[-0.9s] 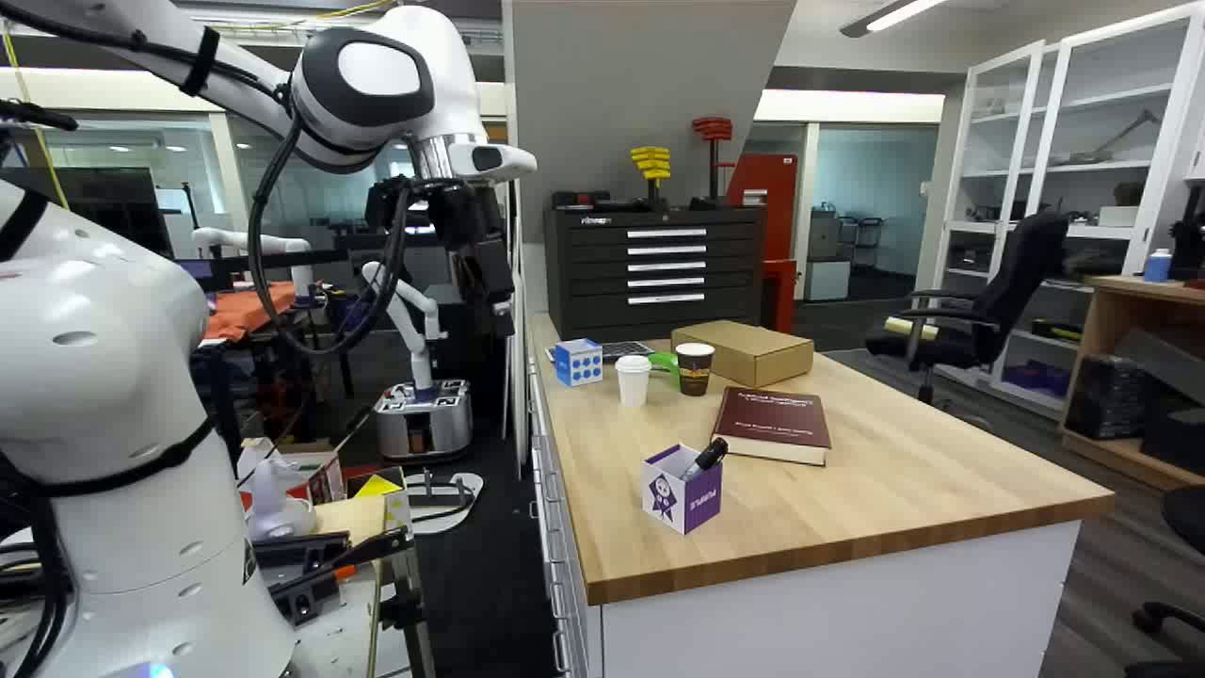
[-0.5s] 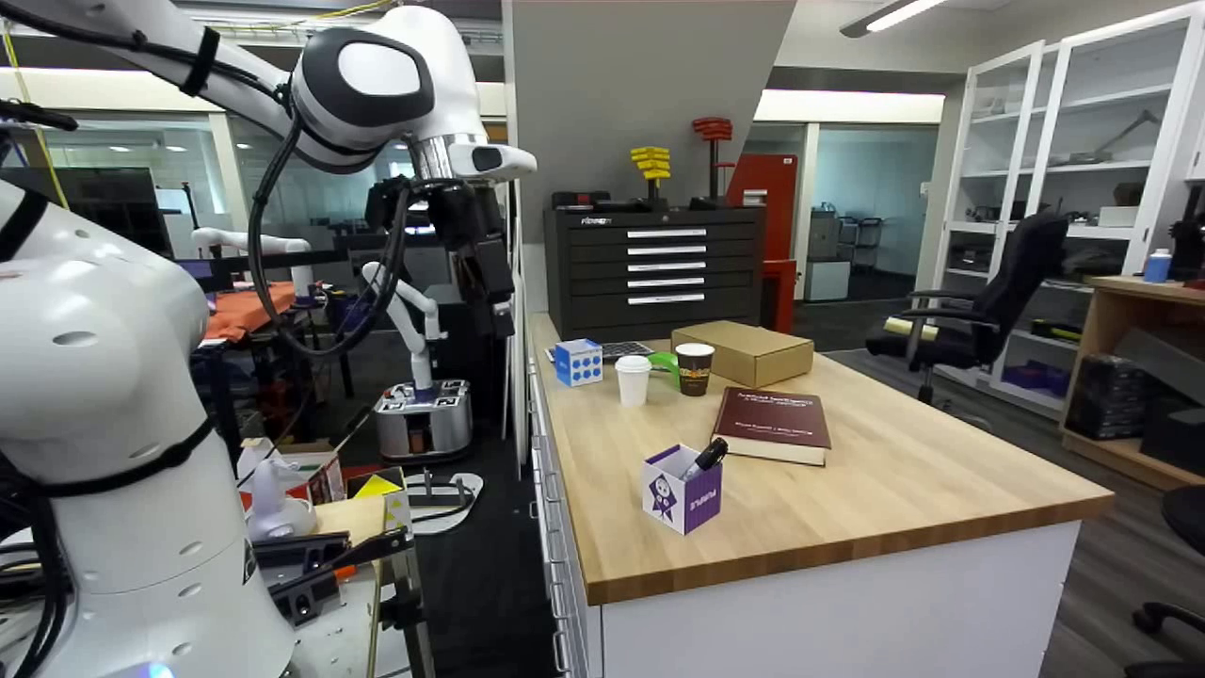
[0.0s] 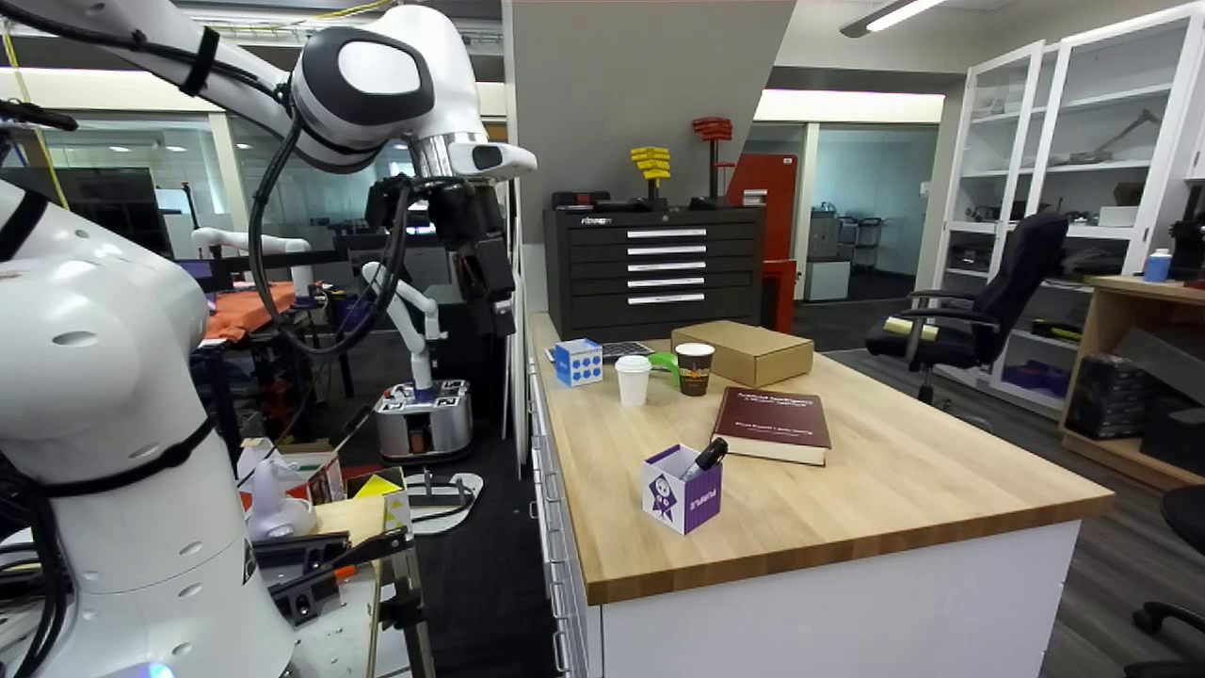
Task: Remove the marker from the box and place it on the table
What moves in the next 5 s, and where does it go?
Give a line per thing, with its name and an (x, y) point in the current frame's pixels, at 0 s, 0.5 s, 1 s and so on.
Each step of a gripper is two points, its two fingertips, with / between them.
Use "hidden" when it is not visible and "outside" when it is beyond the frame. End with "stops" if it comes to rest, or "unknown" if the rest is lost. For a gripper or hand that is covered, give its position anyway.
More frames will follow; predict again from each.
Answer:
gripper: (508, 333)/(488, 331) (542, 325)/(521, 320) (608, 343)/(582, 334) (653, 365)/(623, 351) (654, 366)/(624, 351) (671, 394)/(641, 374) (696, 415)/(663, 394) (724, 436)/(688, 411) (728, 460)/(692, 431) (730, 471)/(696, 442) (726, 469)/(709, 455)

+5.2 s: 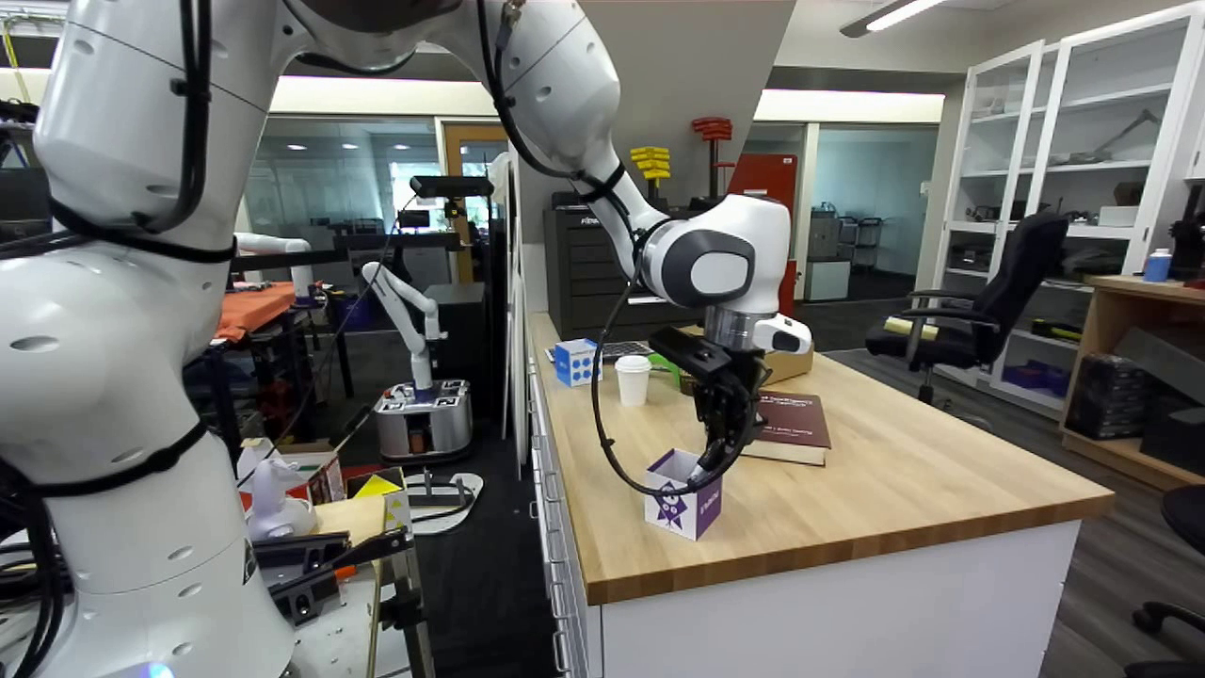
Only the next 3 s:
gray marker with black cap: (695, 478) (694, 454) (680, 407) (649, 388) (637, 401) (636, 429) (635, 458)
gripper: (725, 465)/(714, 457) (718, 443)/(708, 435) (709, 389)/(698, 383) (679, 360)/(668, 356) (651, 390)/(640, 385) (661, 430)/(650, 424) (670, 452)/(654, 443)

